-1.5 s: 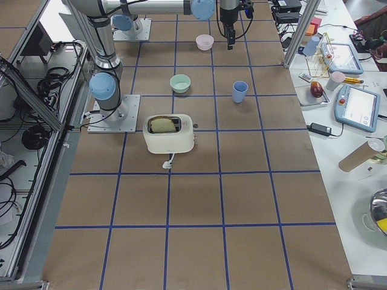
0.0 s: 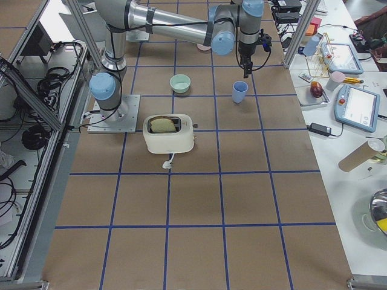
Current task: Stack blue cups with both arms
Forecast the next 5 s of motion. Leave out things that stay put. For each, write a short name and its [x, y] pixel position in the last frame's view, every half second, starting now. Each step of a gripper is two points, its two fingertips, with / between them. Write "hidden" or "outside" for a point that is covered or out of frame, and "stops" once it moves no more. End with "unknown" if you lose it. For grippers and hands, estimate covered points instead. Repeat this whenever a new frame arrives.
blue cup: hidden hidden hidden hidden hidden hidden [230, 21] [231, 27] [228, 37] [221, 50] [219, 55]
robot's left gripper: [231, 17]/[230, 27] [232, 16]/[231, 26] [232, 16]/[232, 26] [232, 15]/[232, 25] [232, 15]/[232, 25] [231, 18]/[231, 26] [230, 22]/[230, 23] [231, 23]/[231, 23] [231, 39]/[231, 39] [219, 54]/[219, 55] [215, 53]/[216, 60]
robot's right gripper: [242, 65]/[246, 78] [245, 64]/[249, 76] [247, 67]/[250, 80] [247, 67]/[250, 80] [247, 68]/[250, 80] [246, 68]/[249, 81] [246, 75]/[249, 88] [244, 84]/[247, 96] [240, 88]/[243, 100] [241, 90]/[243, 101] [242, 95]/[243, 97]

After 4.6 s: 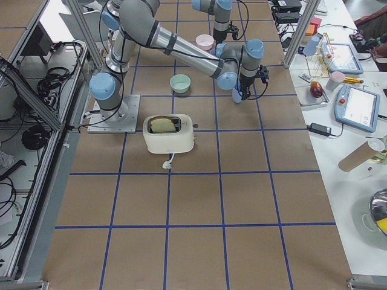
blue cup: [239, 92] [240, 87] [241, 81] [237, 72] [230, 60] [222, 47] [220, 44] [219, 46] [218, 49] [218, 53] [218, 53]
blue cup: [220, 53] [219, 56] [217, 59] stops
robot's left gripper: [217, 56]/[217, 57] [216, 50]/[217, 57] [213, 21]/[215, 30] [197, 1]/[198, 11] outside outside outside stops
robot's right gripper: [242, 91]/[243, 100] [243, 95]/[243, 96] [244, 90]/[244, 90] [239, 62]/[239, 63] [227, 43]/[227, 43] [221, 44]/[221, 44] [220, 45]/[220, 46] [219, 46]/[219, 47] [220, 45]/[220, 49] [231, 40]/[232, 51] [224, 43]/[227, 55]

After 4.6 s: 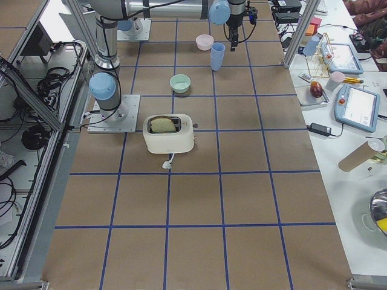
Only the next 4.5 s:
robot's right gripper: [231, 40]/[232, 51] [223, 43]/[226, 55] [222, 41]/[225, 54] stops

